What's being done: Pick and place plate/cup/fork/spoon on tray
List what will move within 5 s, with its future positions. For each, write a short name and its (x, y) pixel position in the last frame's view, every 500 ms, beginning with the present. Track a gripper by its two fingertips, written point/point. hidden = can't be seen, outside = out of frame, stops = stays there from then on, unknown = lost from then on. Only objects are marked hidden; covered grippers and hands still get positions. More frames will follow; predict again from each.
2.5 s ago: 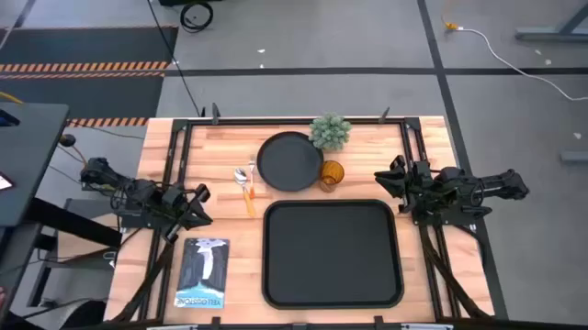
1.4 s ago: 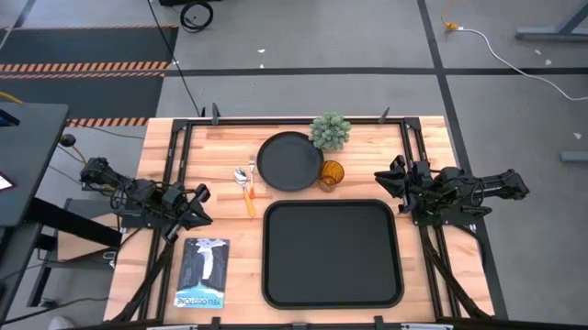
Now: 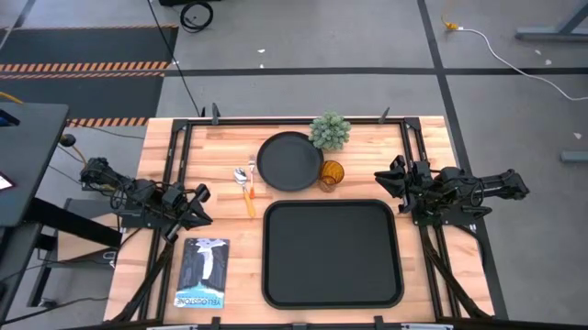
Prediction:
robot's left gripper: (212, 222)/(211, 223) (210, 220)/(209, 222) (208, 215)/(207, 217) (218, 188)/(218, 190) (219, 186)/(219, 188) (231, 182)/(231, 189) (233, 163)/(236, 169) (242, 151)/(245, 157) (281, 161)/(282, 167) (299, 173)/(300, 181) (305, 170)/(305, 178)
robot's right gripper: (376, 178)/(375, 174) (376, 178)/(375, 174) (376, 178)/(375, 174) (376, 178)/(375, 174) (384, 168)/(383, 164) (384, 166)/(382, 163) (376, 157)/(378, 153) (367, 161)/(369, 158) (358, 171)/(360, 168) stops

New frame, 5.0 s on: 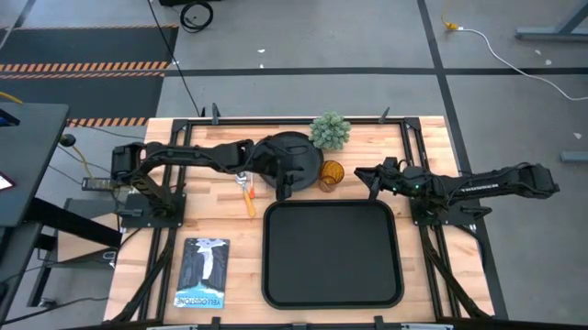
amber glass cup: (331, 176) (331, 176) (331, 176) (331, 176) (330, 176) (326, 175) (328, 185) (335, 208) (336, 225) stops
robot's left gripper: (305, 170)/(305, 178) (317, 171)/(316, 180) (326, 175)/(324, 183) (326, 178)/(324, 186) (323, 179)/(320, 185) (322, 181)/(322, 183) (326, 185)/(326, 186) (333, 214)/(333, 215) (329, 232)/(328, 233) (331, 233)/(328, 237) (338, 226)/(332, 236)
robot's right gripper: (355, 171)/(357, 169) (356, 171)/(358, 168) (357, 169)/(359, 166) (357, 169)/(359, 167) (357, 169)/(359, 166) (357, 169)/(359, 166) (359, 162)/(361, 160) (362, 156)/(364, 154) stops

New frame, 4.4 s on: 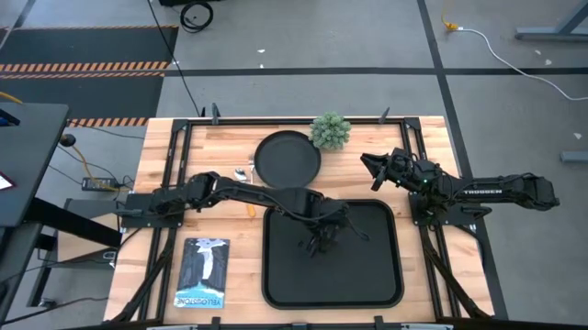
amber glass cup: (334, 225) (334, 224) (335, 222) (335, 221) (335, 221) (339, 221) (348, 222) (351, 222) (352, 221) (355, 219) (359, 219)
robot's left gripper: (329, 234)/(327, 237) (337, 228)/(331, 237) (338, 225)/(331, 237) (314, 219)/(311, 228) (311, 222)/(310, 230) (323, 227)/(322, 235) (332, 224)/(331, 233) (333, 235)/(331, 243) (339, 234)/(338, 242) (340, 226)/(339, 233) (345, 222)/(345, 230)

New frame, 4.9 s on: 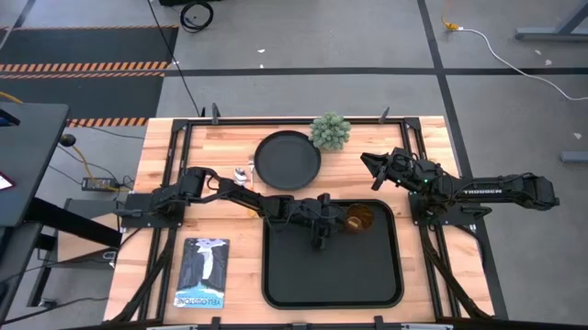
amber glass cup: (358, 219) (362, 218) (366, 218) (368, 217) (371, 217) (374, 216) stops
robot's left gripper: (345, 223)/(344, 231) (349, 221)/(349, 229) (345, 233)/(345, 241) (348, 228)/(348, 235) (358, 225)/(357, 233) (358, 222)/(358, 230) (342, 221)/(341, 226) (310, 199)/(310, 201) (275, 157)/(278, 160) (263, 129)/(269, 132) (267, 135)/(273, 138)

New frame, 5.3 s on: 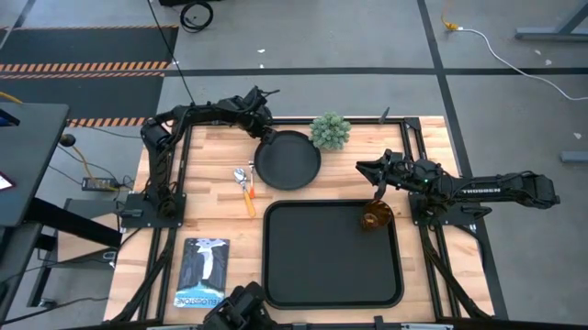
round black plate: (288, 160) (288, 160) (293, 161) (288, 174) (293, 198) (303, 221) (314, 239) (323, 248) (326, 251) (328, 255) (331, 256)
robot's left gripper: (268, 138)/(273, 140) (269, 139)/(271, 140) (272, 141)/(272, 141) (269, 149)/(270, 149) (282, 167)/(282, 167) (297, 185)/(297, 185) (311, 201)/(311, 202) (314, 210)/(314, 211) (316, 217)/(316, 217) (316, 211)/(318, 218) (289, 224)/(288, 230)

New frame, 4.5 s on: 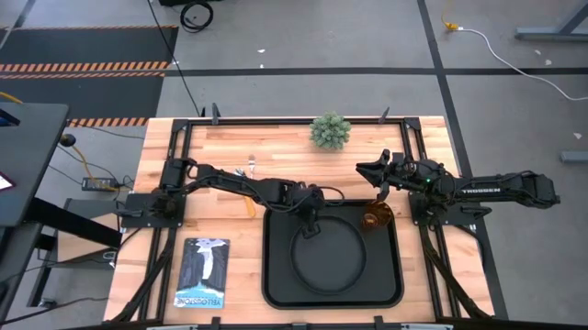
round black plate: (328, 255) (330, 256) (333, 256) (336, 257) (340, 258) (344, 259) stops
robot's left gripper: (317, 211)/(319, 218) (289, 222)/(288, 228) (291, 233)/(291, 239) (306, 237)/(306, 243) (309, 238)/(308, 244) (300, 229)/(299, 235) (283, 208)/(283, 215) (272, 217)/(273, 223) (254, 195)/(257, 201) (250, 174)/(255, 177) (251, 171)/(256, 173)

